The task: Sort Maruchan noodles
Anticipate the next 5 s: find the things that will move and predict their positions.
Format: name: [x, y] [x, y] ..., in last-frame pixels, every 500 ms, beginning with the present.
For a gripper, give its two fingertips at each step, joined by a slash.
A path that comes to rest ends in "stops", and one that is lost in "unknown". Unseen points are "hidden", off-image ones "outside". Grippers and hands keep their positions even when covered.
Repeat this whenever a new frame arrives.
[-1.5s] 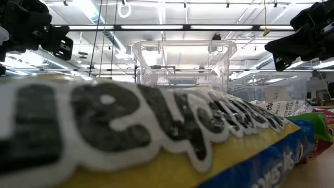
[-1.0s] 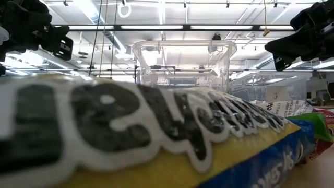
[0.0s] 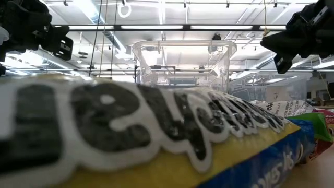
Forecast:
yellow Maruchan ramen packet: [309, 120] [309, 120] [309, 120] [309, 120] [310, 122] [310, 121] [286, 54] [225, 1] [185, 28] [171, 62] [165, 81]
clear plastic container: [184, 79] [184, 79] [184, 79] [184, 79] [184, 79] [184, 79] [184, 79] [181, 79] [181, 79] [181, 79] [173, 79]
robot's right gripper: [262, 41]/[261, 44] [279, 29]/[276, 33] [322, 36]/[321, 37] [333, 111]/[321, 109] [313, 118]/[292, 107] [307, 123]/[303, 121] [301, 31]/[300, 31] outside [193, 12]/[193, 13] [178, 40]/[178, 41] [171, 71]/[171, 71]

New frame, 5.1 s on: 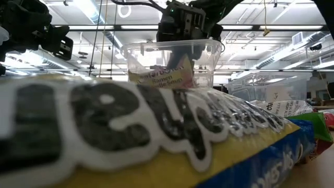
yellow Maruchan ramen packet: [164, 84] [157, 85] [166, 88] [170, 89] stops
clear plastic container: [172, 79] [165, 78] [171, 76] [174, 76] stops
robot's left gripper: [68, 30]/[52, 20] [68, 30]/[52, 20] [68, 30]/[52, 20] [68, 30]/[52, 20] [68, 30]/[52, 20] [68, 28]/[52, 19] [74, 4]/outside [100, 11]/outside [103, 33]/[98, 27] [82, 73]/[79, 73] [82, 98]/[81, 103]
robot's right gripper: [169, 68]/[169, 69] [165, 72]/[165, 72] [182, 77]/[182, 81] [181, 60]/[178, 67] [190, 22]/[185, 32] outside outside outside outside outside outside

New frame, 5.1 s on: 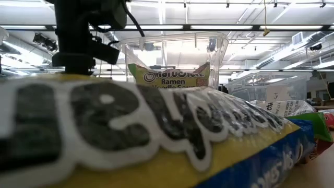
yellow Maruchan ramen packet: hidden hidden hidden [81, 51] hidden hidden hidden [159, 2] [165, 5] [177, 22] [179, 44]
robot's left gripper: [80, 103]/[78, 108] [70, 112]/[63, 123] [62, 112]/[60, 113] [79, 55]/[78, 54] outside outside outside outside outside [79, 27]/[75, 26] [65, 33]/[61, 32]
robot's right gripper: outside outside outside outside outside outside outside outside outside [168, 20]/[168, 21] [178, 61]/[177, 62]

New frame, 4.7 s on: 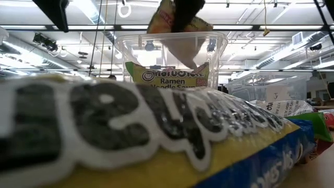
yellow Maruchan ramen packet: [180, 32] [178, 52] [177, 71] [175, 91] hidden hidden hidden hidden hidden hidden hidden
robot's left gripper: [66, 32]/[64, 32] [64, 33]/[60, 32] [62, 30]/[59, 28] [62, 30]/[59, 28] [60, 27]/[57, 23] [39, 70]/[47, 72] [28, 91]/[33, 97] [27, 108]/[34, 117] [31, 114]/[32, 116] [65, 70]/[65, 70] outside
robot's right gripper: [175, 37]/[175, 39] [175, 80]/[175, 80] [178, 100]/[177, 103] [178, 79]/[176, 86] [186, 30]/[184, 35] [214, 27]/[210, 33] [239, 52]/[231, 55] [252, 58]/[241, 61] [251, 43]/[238, 48] outside outside

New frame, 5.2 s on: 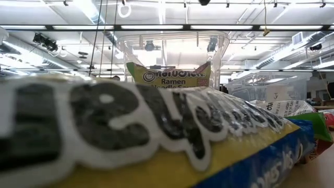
yellow Maruchan ramen packet: hidden hidden hidden hidden [176, 14] [175, 55] hidden hidden hidden hidden hidden
robot's left gripper: outside outside outside outside outside [93, 53]/[89, 50] [100, 54]/[98, 51] [104, 51]/[102, 47] [107, 53]/[109, 51] [116, 85]/[117, 85] [101, 82]/[96, 82]
robot's right gripper: outside outside outside outside [175, 18]/[177, 21] [186, 74]/[185, 73] [199, 104]/[196, 102] [181, 71]/[177, 78] [193, 30]/[191, 35] outside/[227, 9] outside/[320, 1]

